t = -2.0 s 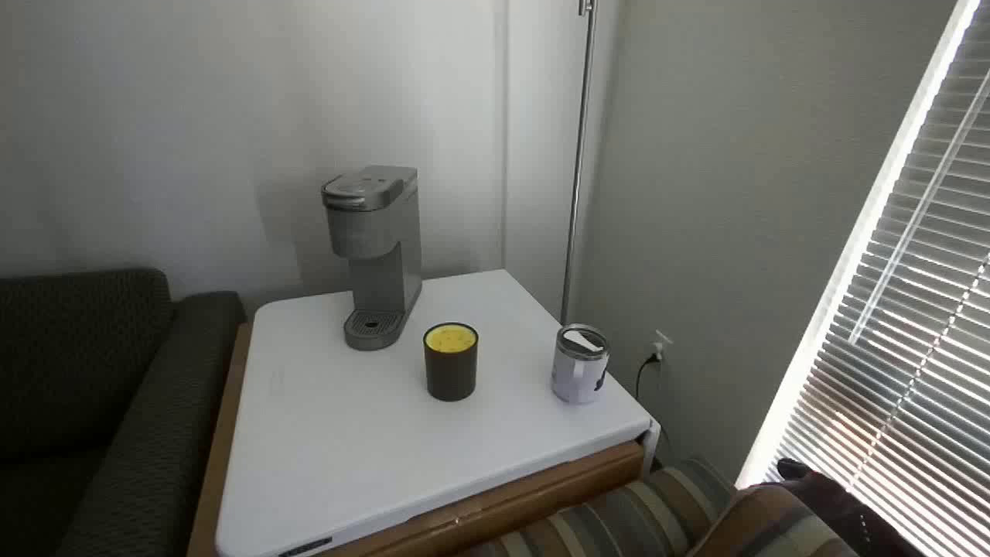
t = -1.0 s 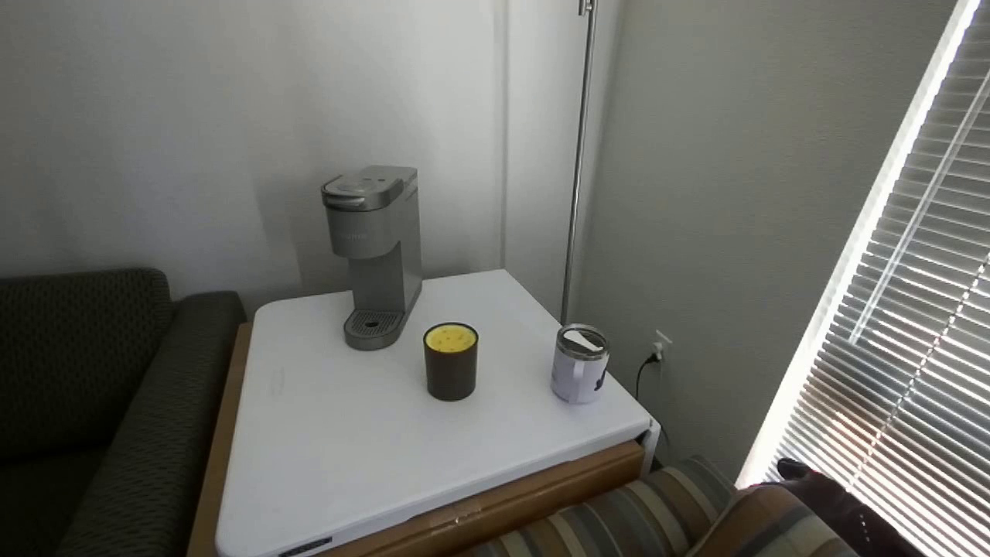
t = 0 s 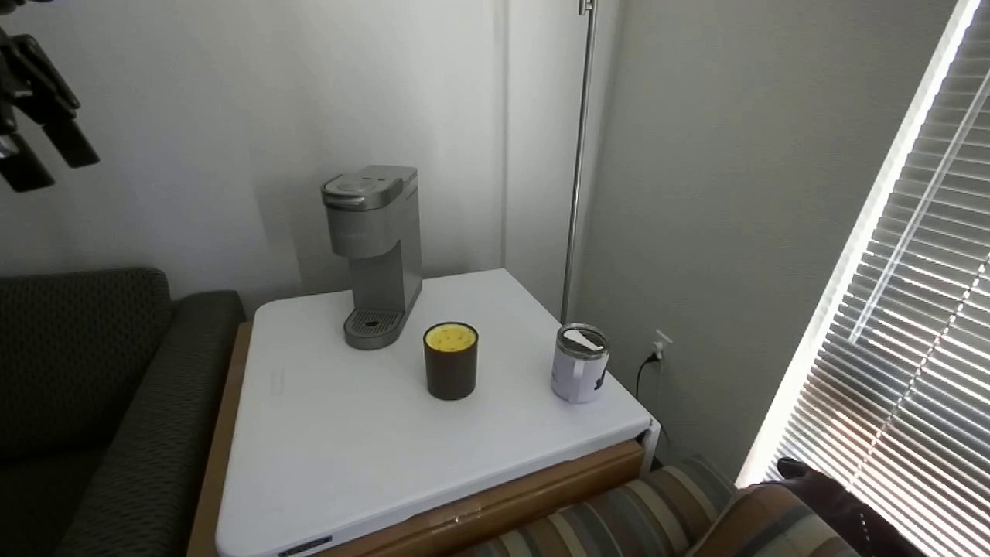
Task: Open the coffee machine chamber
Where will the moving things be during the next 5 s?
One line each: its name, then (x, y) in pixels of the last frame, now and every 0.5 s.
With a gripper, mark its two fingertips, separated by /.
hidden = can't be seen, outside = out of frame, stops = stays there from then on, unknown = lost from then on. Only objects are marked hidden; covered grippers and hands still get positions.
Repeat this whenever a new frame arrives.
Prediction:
gripper: (46, 185)/(86, 164) (118, 224)/(152, 187) (170, 248)/(199, 204) (152, 244)/(178, 201) (226, 281)/(249, 234) (275, 295)/(300, 240) (284, 279)/(294, 244) (306, 244)/(307, 238) (334, 230)/(334, 230) (335, 223)/(335, 222) (342, 221)/(342, 221)

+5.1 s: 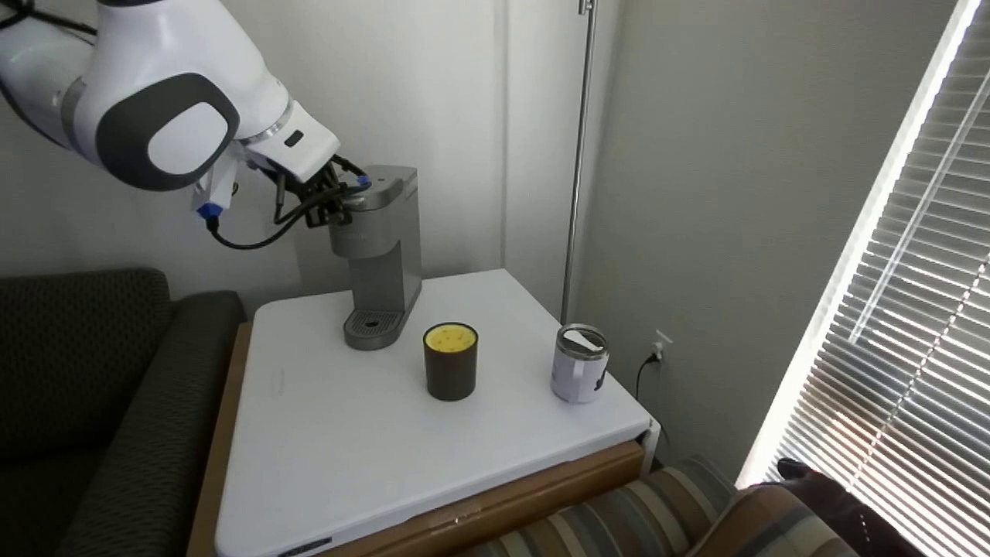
gray coffee machine lid with handle: (364, 189) (364, 190) (364, 189) (364, 184) (362, 176) (363, 172) (363, 163) stops
gripper: (345, 221)/(345, 221) (350, 214)/(350, 214) (348, 211)/(348, 210) (348, 193)/(348, 192) (347, 174)/(346, 173) (350, 164)/(350, 164) (355, 137)/(355, 137) (348, 119)/(348, 119) (333, 111)/(333, 111) (333, 100)/(333, 100) (342, 77)/(342, 77)

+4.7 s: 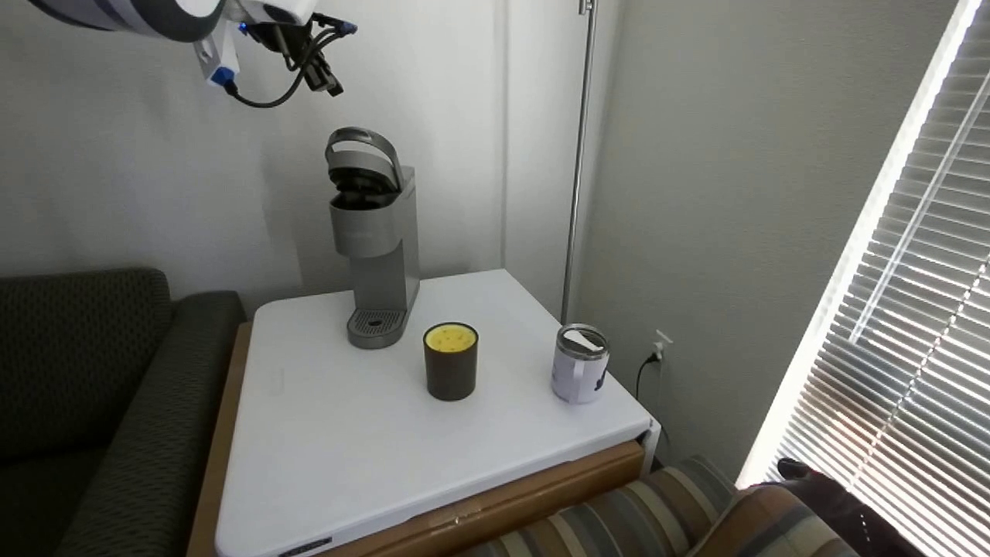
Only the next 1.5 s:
gripper: (335, 91)/(335, 90) (331, 68)/(331, 67) (278, 67)/(279, 65) (271, 72)/(276, 63)

